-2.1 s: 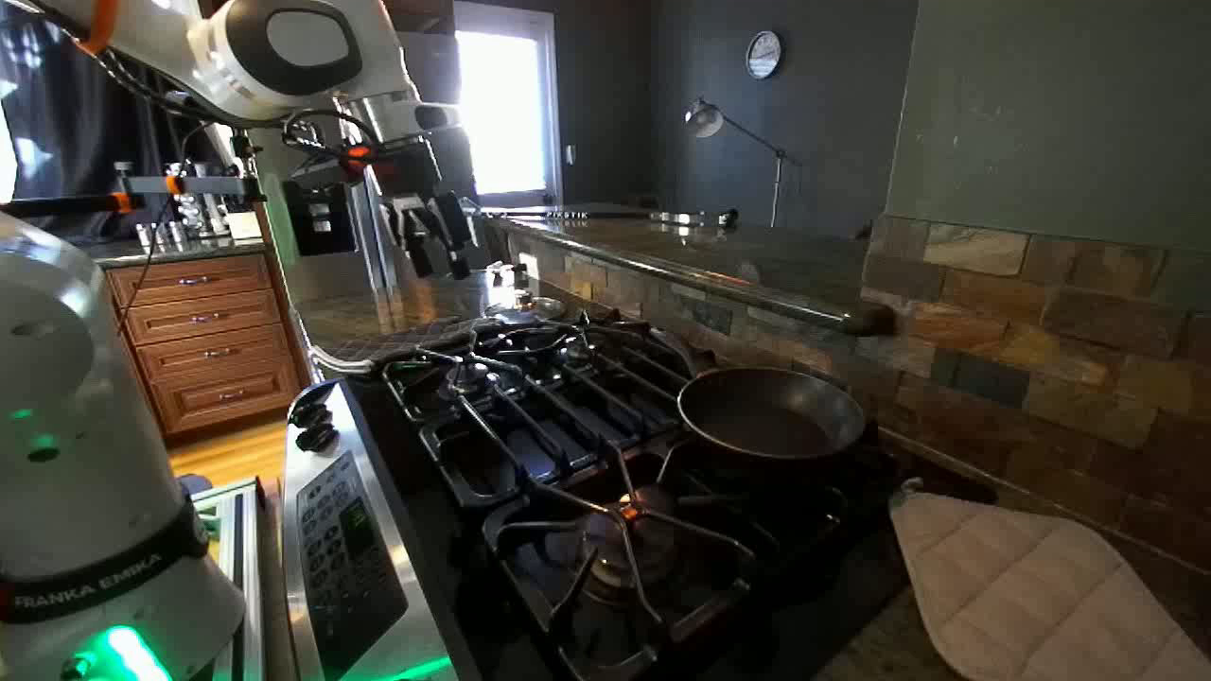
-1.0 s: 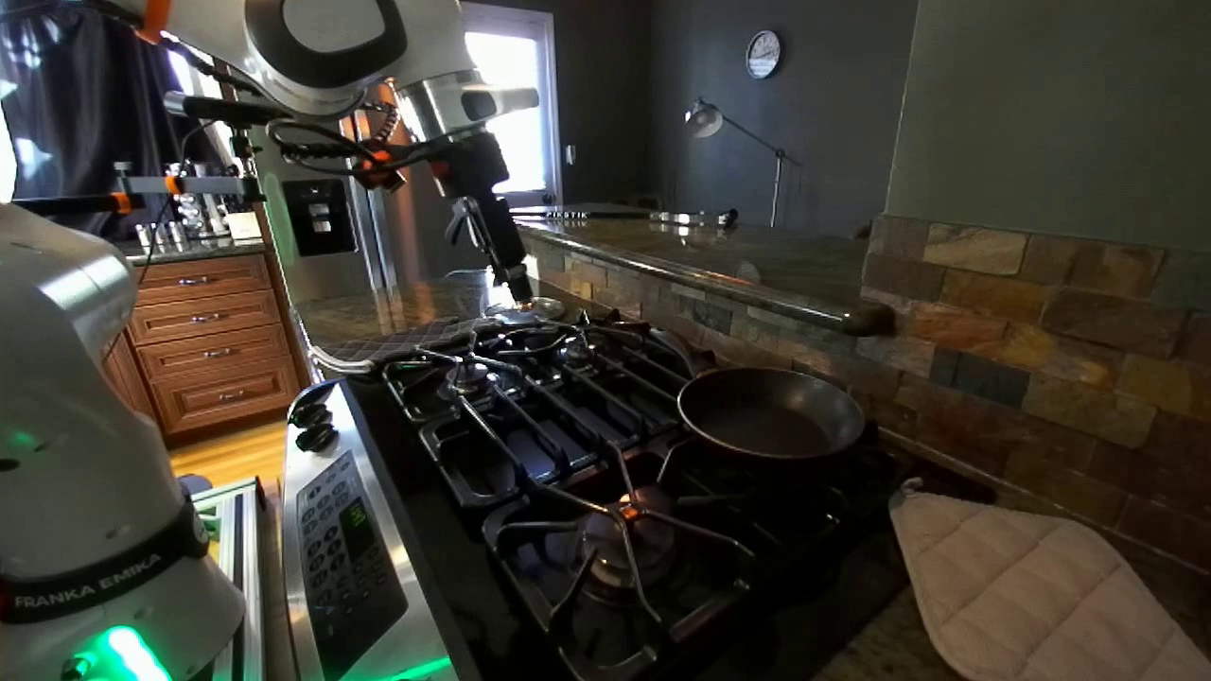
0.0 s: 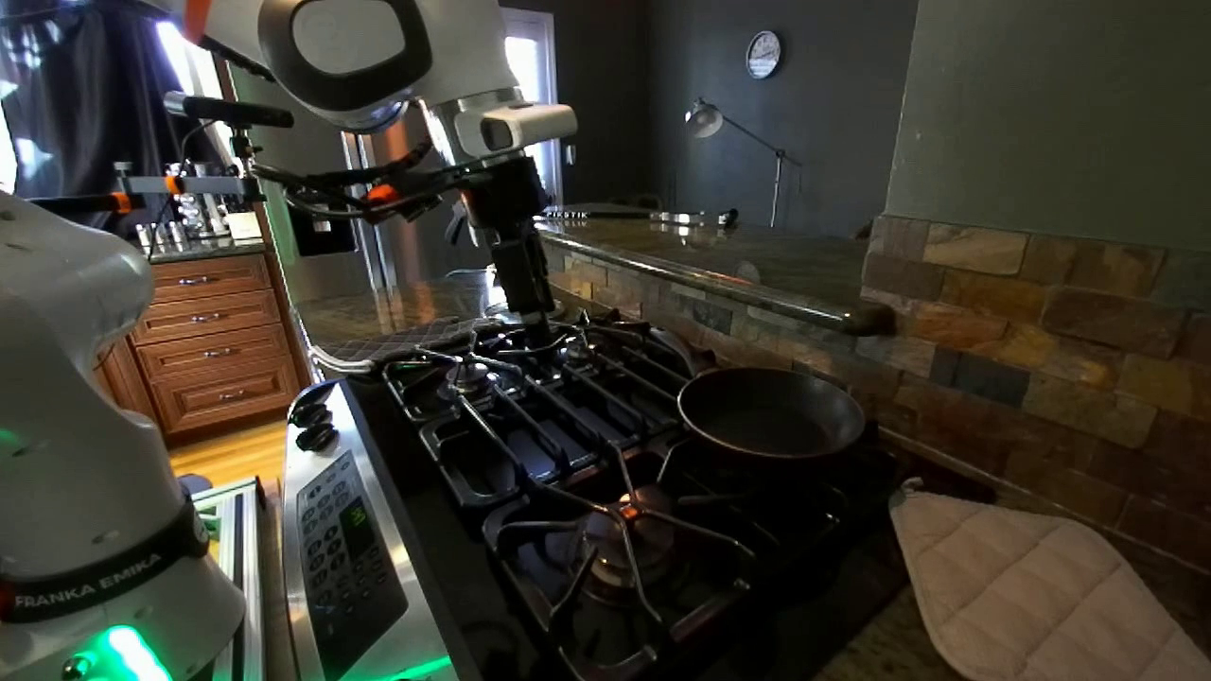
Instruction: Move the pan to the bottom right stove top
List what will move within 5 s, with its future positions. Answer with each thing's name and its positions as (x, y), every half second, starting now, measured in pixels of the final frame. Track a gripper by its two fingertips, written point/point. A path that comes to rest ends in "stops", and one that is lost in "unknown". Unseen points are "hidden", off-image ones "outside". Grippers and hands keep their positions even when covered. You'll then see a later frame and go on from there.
black frying pan: (766, 411) (766, 411) (766, 411) (766, 411) (766, 411) (763, 408) (756, 402) (742, 400) (719, 402) (700, 417) (689, 430)
gripper: (544, 342)/(547, 313) (613, 388)/(616, 347) (681, 408)/(679, 366) (717, 464)/(717, 414) (729, 479)/(732, 427) (734, 470)/(735, 447) (751, 453)/(751, 447) (747, 452)/(748, 446) (703, 454)/(705, 448) (663, 466)/(667, 460) (645, 487)/(650, 481)

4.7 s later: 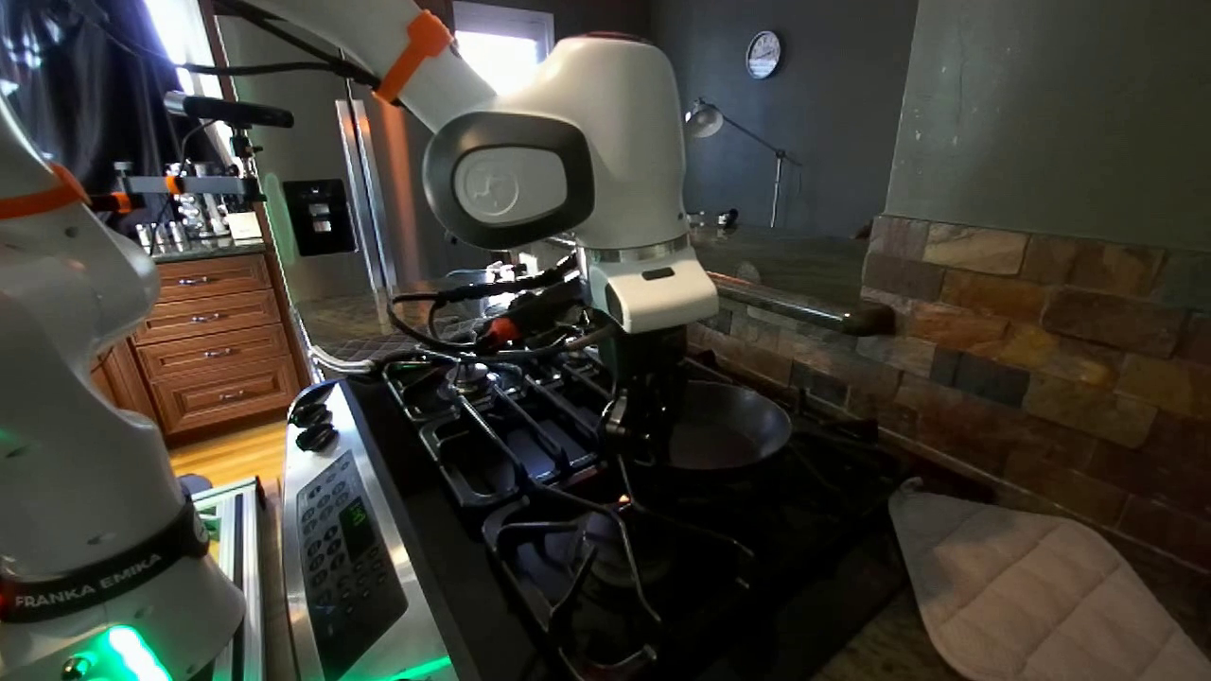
black frying pan: (694, 426) (684, 435) (682, 452) (676, 465) (663, 469) (652, 477) (647, 479) (644, 481) (640, 483) (628, 491) (615, 499)
gripper: (654, 479)/(659, 473) (636, 492)/(641, 485) (618, 516)/(625, 509) (608, 527)/(616, 520) (583, 529)/(592, 522) (567, 535)/(576, 528) (557, 538)/(566, 531) (553, 539)/(563, 532) (551, 540)/(560, 534) (541, 546)/(553, 538) (480, 597)/(546, 557)

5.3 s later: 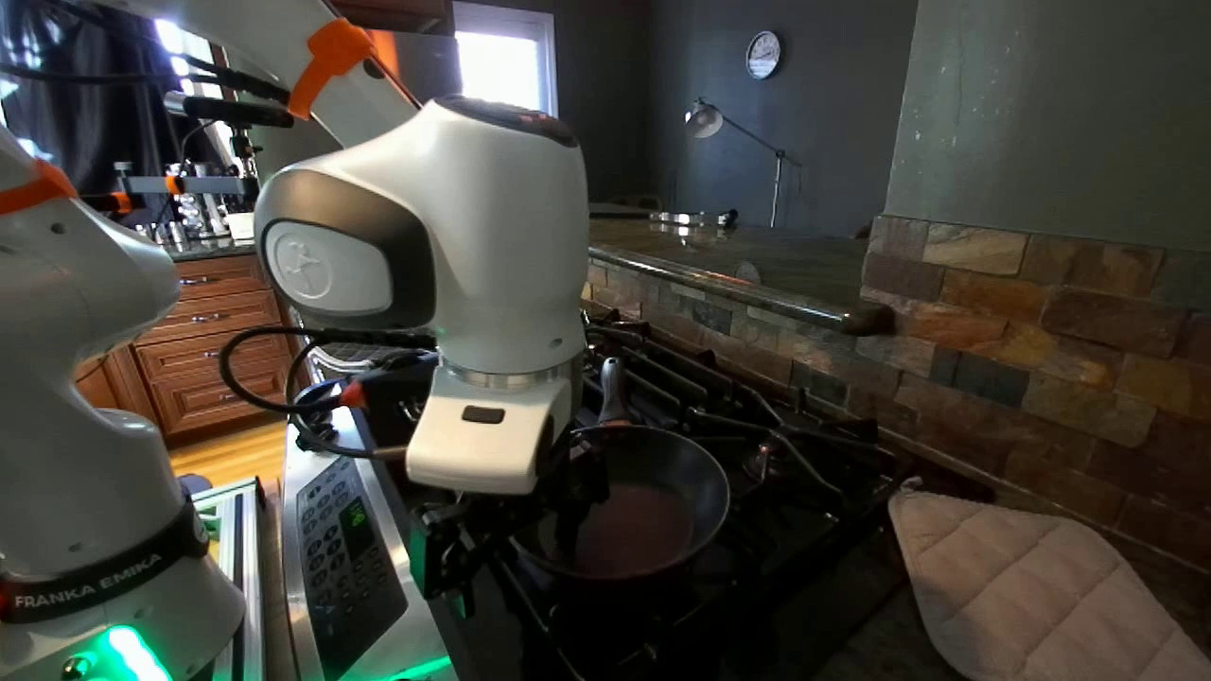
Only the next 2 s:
gripper: (469, 606)/(562, 549) (493, 572)/(585, 510) (496, 529)/(578, 465) (489, 498)/(545, 429) (537, 450)/(542, 390)

